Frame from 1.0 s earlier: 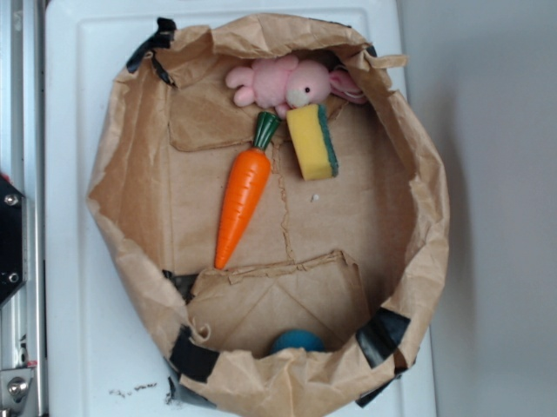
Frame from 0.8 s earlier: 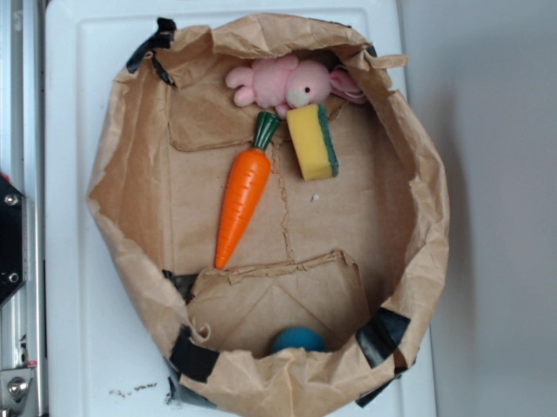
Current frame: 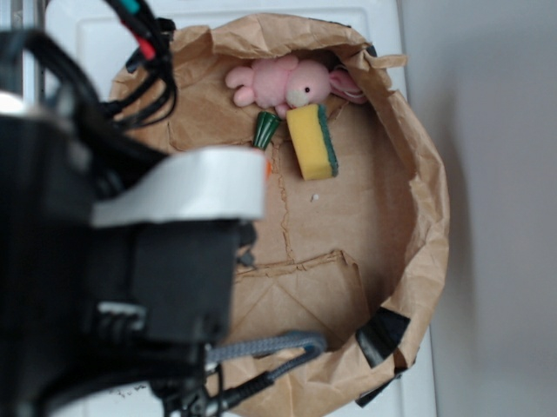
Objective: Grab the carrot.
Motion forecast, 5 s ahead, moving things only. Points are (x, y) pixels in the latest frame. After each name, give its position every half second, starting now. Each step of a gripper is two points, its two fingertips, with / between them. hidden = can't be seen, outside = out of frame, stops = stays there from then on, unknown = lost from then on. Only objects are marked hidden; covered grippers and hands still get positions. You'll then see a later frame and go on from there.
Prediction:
orange toy carrot: (245, 189) (245, 189) (245, 189) (235, 186) (224, 183) (224, 183) (224, 183) (224, 183) (173, 189) stops
black robot gripper: (109, 204)/(170, 334) (185, 182)/(242, 313) (292, 165)/(339, 265) (204, 155)/(255, 246) (124, 144)/(178, 237) (127, 146)/(181, 240) (154, 152)/(213, 248) (225, 157)/(278, 251) (257, 148)/(311, 228) (218, 150)/(267, 240) (177, 142)/(233, 246)

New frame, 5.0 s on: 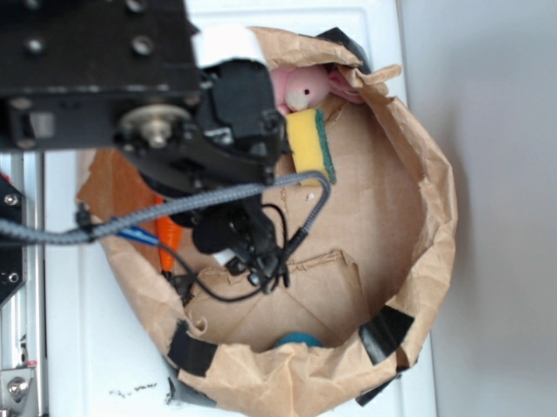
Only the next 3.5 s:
orange toy carrot: (173, 189) (173, 189) (173, 189) (176, 189) (179, 189) (191, 189) (218, 187) (207, 206)
black robot gripper: (177, 142)/(233, 246) (163, 136)/(224, 236) (152, 141)/(215, 230) (151, 143)/(215, 226) (156, 143)/(220, 223) (171, 148)/(233, 226) (191, 152)/(252, 217) (198, 178)/(231, 217)

